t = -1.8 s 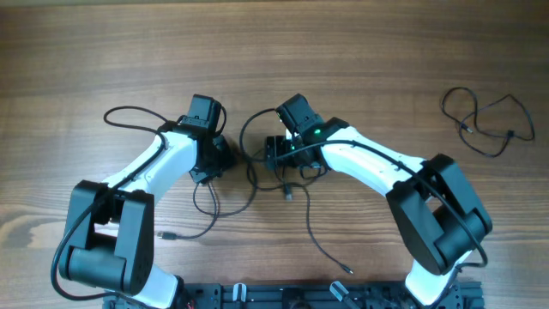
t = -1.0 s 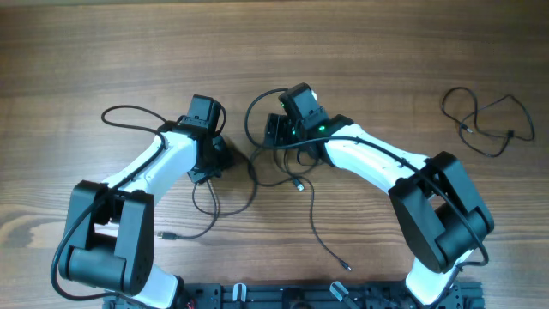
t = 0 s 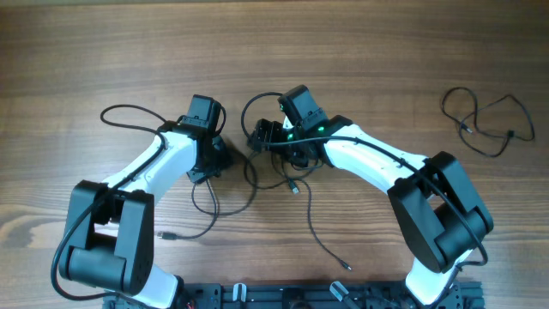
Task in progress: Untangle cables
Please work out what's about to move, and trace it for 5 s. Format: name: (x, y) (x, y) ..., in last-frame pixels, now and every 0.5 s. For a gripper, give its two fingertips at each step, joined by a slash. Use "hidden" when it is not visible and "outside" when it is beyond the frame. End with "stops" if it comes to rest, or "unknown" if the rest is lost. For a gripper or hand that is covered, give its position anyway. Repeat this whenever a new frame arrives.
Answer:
robot's right gripper: (249, 143)/(280, 154) (261, 132)/(293, 146) (250, 124)/(281, 136) (252, 130)/(281, 148) (261, 132)/(273, 142) (270, 141)/(273, 144) (269, 142)/(274, 145) (281, 133)/(283, 135) (277, 123)/(284, 123) (272, 142)/(283, 122) (272, 147)/(283, 127)

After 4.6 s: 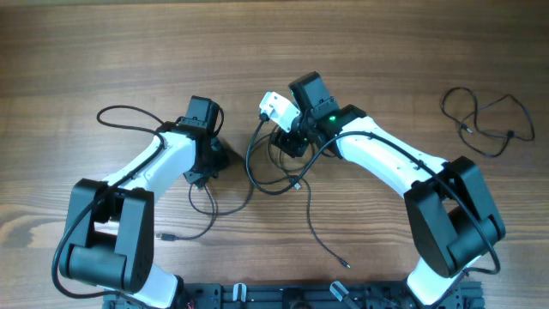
thin black cable: (297, 179) (296, 179) (296, 179) (296, 179) (325, 114) (370, 91) (469, 92) (502, 100) (490, 106) stops
thicker black USB cable: (214, 195) (214, 195) (214, 195) (214, 195) (218, 187) (220, 185) (220, 185) (217, 187) (218, 189) (217, 188) (212, 186)
robot's left gripper: (204, 173)/(219, 165) (204, 173)/(219, 165) (204, 173)/(219, 165) (204, 173)/(220, 165) (203, 174)/(220, 164) (203, 174)/(220, 165) (203, 174)/(219, 165) (203, 174)/(219, 165) (271, 162)/(288, 160) (211, 132)/(232, 128) (150, 159)/(173, 148)
robot's right gripper: (272, 142)/(283, 122) (272, 148)/(283, 127) (277, 144)/(286, 127) (283, 138)/(283, 137) (338, 63)/(338, 63) (431, 34)/(431, 34) outside (541, 58)/outside (400, 64)/(430, 81) (294, 103)/(327, 102) (251, 178)/(283, 175)

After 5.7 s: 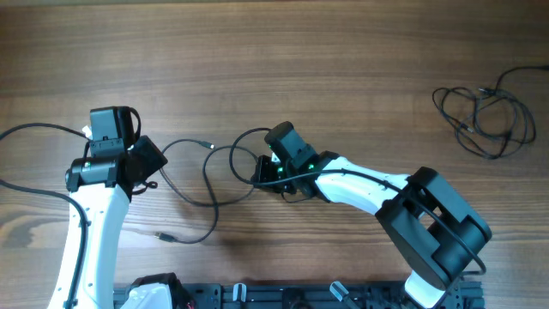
thicker black USB cable: (208, 187) (334, 148) (461, 108) (501, 99) (471, 117) stops
robot's left gripper: (132, 171)/(153, 155) (133, 171)/(154, 156) (134, 171)/(154, 156) (135, 171)/(155, 156) (140, 169)/(161, 154) (152, 173)/(171, 159) (160, 161)/(179, 145) (170, 192)/(210, 179) (165, 189)/(205, 179) stops
robot's right gripper: (253, 181)/(253, 181) (320, 97)/(320, 97) (543, 38)/(543, 38) (541, 38)/outside (518, 50)/outside (402, 131)/(426, 157) (443, 54)/(478, 78) (344, 127)/(381, 125) (364, 164)/(404, 161) (361, 168)/(400, 168) (378, 166)/(422, 160)

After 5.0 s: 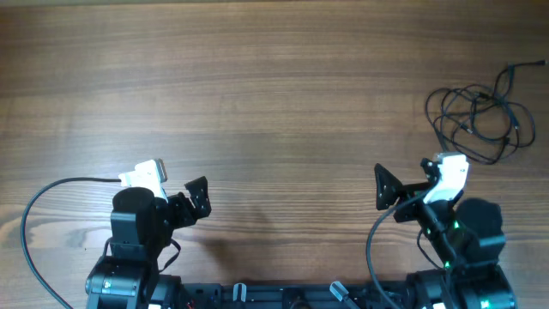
robot's left gripper: (164, 190)/(204, 180) (164, 190)/(204, 180) (164, 190)/(204, 180) (164, 190)/(204, 180) (164, 190)/(204, 180) (164, 190)/(204, 180) (154, 176)/(192, 169) (150, 162)/(195, 165) (158, 161)/(204, 168) (164, 160)/(209, 170) (164, 160)/(209, 170)
robot's right gripper: (378, 166)/(421, 160) (386, 157)/(432, 149) (384, 163)/(432, 153) (384, 162)/(433, 153) stops

